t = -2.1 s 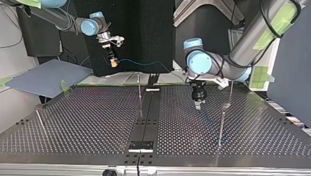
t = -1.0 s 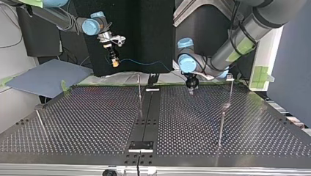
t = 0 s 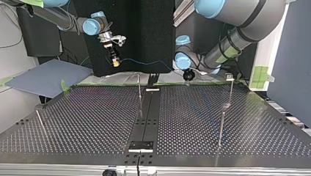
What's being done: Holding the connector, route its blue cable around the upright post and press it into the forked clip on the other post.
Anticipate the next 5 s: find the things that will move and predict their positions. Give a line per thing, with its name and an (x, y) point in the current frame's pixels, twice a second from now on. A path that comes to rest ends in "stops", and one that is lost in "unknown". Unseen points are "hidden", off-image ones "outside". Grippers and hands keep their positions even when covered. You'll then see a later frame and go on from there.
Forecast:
robot's left gripper: (190, 82) (188, 79) (182, 79) (176, 79) (174, 80) (177, 80) (180, 78) (183, 77) (185, 81) (183, 77) (179, 75)

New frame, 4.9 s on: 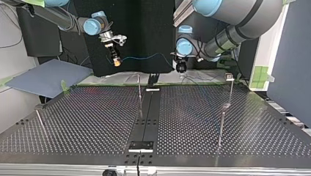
blue cable: (168, 63) (168, 64) (168, 66) (168, 67) (168, 67) (168, 67) (168, 68) (168, 70) stops
robot's left gripper: (180, 75) (177, 73) (176, 72) (177, 65) (175, 67) (175, 71) (171, 73) (166, 69) (161, 71) (155, 69) (153, 68)

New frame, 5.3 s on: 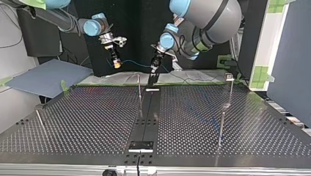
robot's left gripper: (153, 69) (144, 68) (142, 63) (150, 68) (157, 71) (157, 72) (152, 72) (150, 72) (151, 72) (151, 73) (149, 75)

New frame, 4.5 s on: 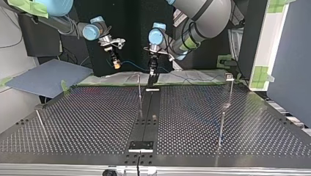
robot's right gripper: (118, 65) (115, 69) (114, 71) (114, 70) (113, 69) (111, 71) (113, 70) (112, 68) (110, 70) stops

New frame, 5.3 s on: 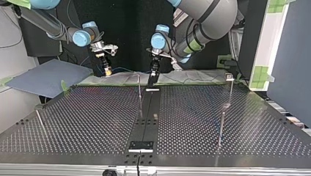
robot's left gripper: (153, 74) (154, 74) (154, 74) (156, 73) (158, 71) (160, 72) (161, 74) (162, 74) (161, 76) (160, 78) (160, 79)
robot's right gripper: (109, 71) (107, 72) (106, 71) (107, 71) (110, 70) (111, 69) (108, 71) (109, 70) (107, 69) (105, 70) (103, 70)

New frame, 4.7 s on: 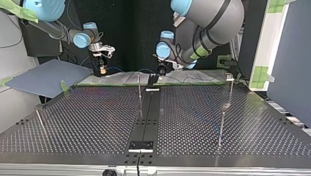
blue cable: (161, 75) (161, 77) (159, 81) (159, 85) (157, 87) (155, 89) (154, 89) (154, 89) (154, 87) (154, 86) (154, 84)
robot's left gripper: (161, 78) (160, 80) (159, 83) (159, 87) (158, 90) (158, 91) (158, 92) (158, 92) (157, 91) (155, 84) (150, 80)
robot's right gripper: (104, 70) (102, 71) (100, 71) (98, 74) (95, 77) (89, 82) (85, 84) (84, 84) (85, 84) (86, 84) (87, 83)

